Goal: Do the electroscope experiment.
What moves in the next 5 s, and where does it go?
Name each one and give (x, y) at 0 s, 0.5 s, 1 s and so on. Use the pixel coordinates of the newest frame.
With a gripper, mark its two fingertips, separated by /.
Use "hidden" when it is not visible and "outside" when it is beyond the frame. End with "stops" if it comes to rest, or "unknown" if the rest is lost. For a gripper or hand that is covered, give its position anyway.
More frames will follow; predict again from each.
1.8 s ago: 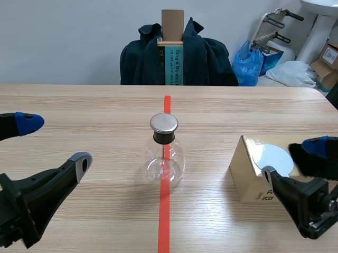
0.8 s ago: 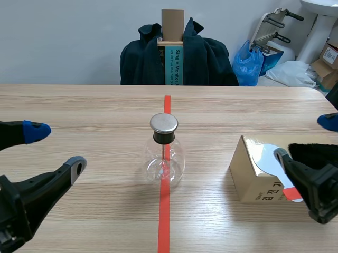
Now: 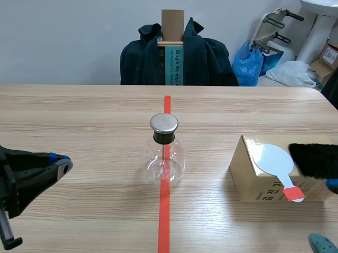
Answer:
white round paddle with red-taped handle: (276, 167) (276, 167) (276, 167) (283, 157) (289, 147) (335, 83) hidden hidden hidden hidden (222, 41)
robot's left gripper: (65, 160)/(65, 160) (71, 171)/(71, 171) (69, 169)/(73, 174) (59, 151)/(85, 185) (59, 151)/(85, 185) (59, 151)/(85, 185) (59, 151)/(85, 185) (69, 157)/(96, 193) (85, 159)/(109, 194) (119, 169)/(119, 169) (119, 170)/(119, 170)
robot's right gripper: (312, 240)/(330, 191) (296, 211)/(311, 176) (286, 205)/(301, 171) (292, 190)/(292, 189) (291, 190)/(292, 189) outside outside outside outside (305, 10)/(305, 9) (237, 65)/(238, 65)

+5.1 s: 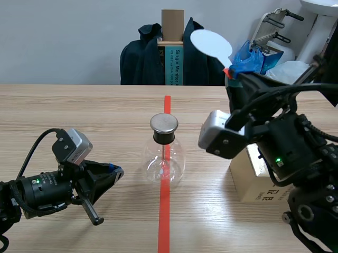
white round paddle with red-taped handle: (214, 49) (204, 102) (192, 109) (174, 118) (172, 121) (193, 114) (208, 109) (189, 115) (173, 124) (171, 125) (178, 121)
robot's right gripper: (231, 74)/(231, 73) (221, 123)/(221, 122) (212, 130)/(212, 129) (199, 138)/(199, 137) (197, 141)/(197, 140) (216, 130)/(217, 129) (226, 127)/(226, 126) (207, 135)/(207, 135) (195, 144)/(195, 144) (195, 144)/(195, 144) (201, 140)/(201, 139)

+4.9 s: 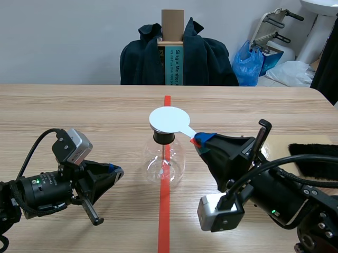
white round paddle with red-taped handle: (173, 123) (195, 112) (207, 97) (213, 87) hidden hidden hidden (335, 164) (335, 166) stops
robot's left gripper: (119, 170)/(119, 170) (119, 170)/(119, 170) (119, 170)/(119, 170) (119, 170)/(119, 170) (119, 170)/(119, 170) (119, 170)/(119, 170) (111, 171)/(112, 172) (78, 158)/(107, 203) (71, 149)/(101, 194) stops
robot's right gripper: (198, 142)/(198, 141) (215, 132)/(215, 131) (224, 127)/(224, 126) (254, 61)/(255, 61) outside outside outside outside outside (332, 199)/(333, 199) outside

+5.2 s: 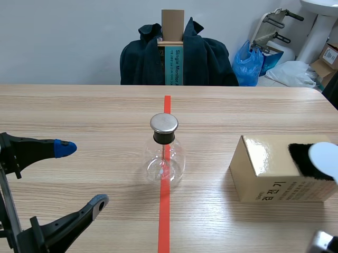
white round paddle with red-taped handle: (334, 167) (336, 166) (331, 165) (321, 165) (318, 164) hidden hidden hidden hidden (208, 77) (204, 90)
robot's left gripper: (71, 149)/(100, 191) (71, 148)/(101, 191) (71, 148)/(101, 191) (71, 148)/(101, 191) (71, 148)/(101, 191) (71, 149)/(101, 192) (96, 172)/(96, 172) (129, 169)/(129, 169) (130, 167)/(130, 167) stops
robot's right gripper: outside (327, 194)/(327, 193) outside (332, 196)/(333, 195) outside outside outside outside outside (226, 109)/(226, 108) (229, 116)/(229, 116)

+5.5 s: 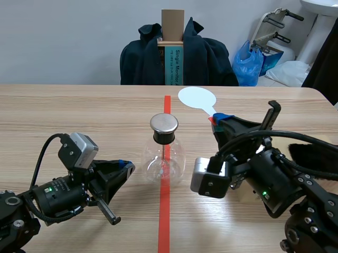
white round paddle with red-taped handle: (200, 102) (175, 111) (167, 114) (164, 119) (188, 112) (201, 108) (175, 116) (173, 119) (191, 111) (188, 112) (180, 116)
robot's right gripper: (213, 122)/(214, 121) (195, 130)/(195, 130) (189, 134)/(189, 134) (186, 138)/(186, 137) (207, 128)/(207, 127) (221, 125)/(221, 124) (193, 137)/(193, 137) (190, 140)/(190, 139) (202, 132)/(202, 132) (232, 122)/(232, 122) (216, 127)/(216, 126)

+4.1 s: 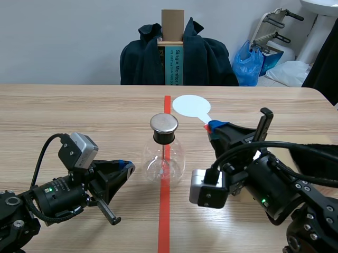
white round paddle with red-taped handle: (194, 110) (186, 113) (178, 117) (170, 120) (170, 119) (170, 119) (170, 119) (170, 119) (170, 119) (186, 114) (202, 108)
robot's right gripper: (210, 129)/(210, 128) (232, 122)/(232, 122) (209, 129)/(209, 129) (191, 139)/(191, 139) (191, 139)/(191, 138) (191, 139)/(191, 138) (191, 139)/(191, 138) (191, 139)/(191, 138) (191, 139)/(191, 138) (191, 139)/(191, 138) (213, 127)/(213, 127)

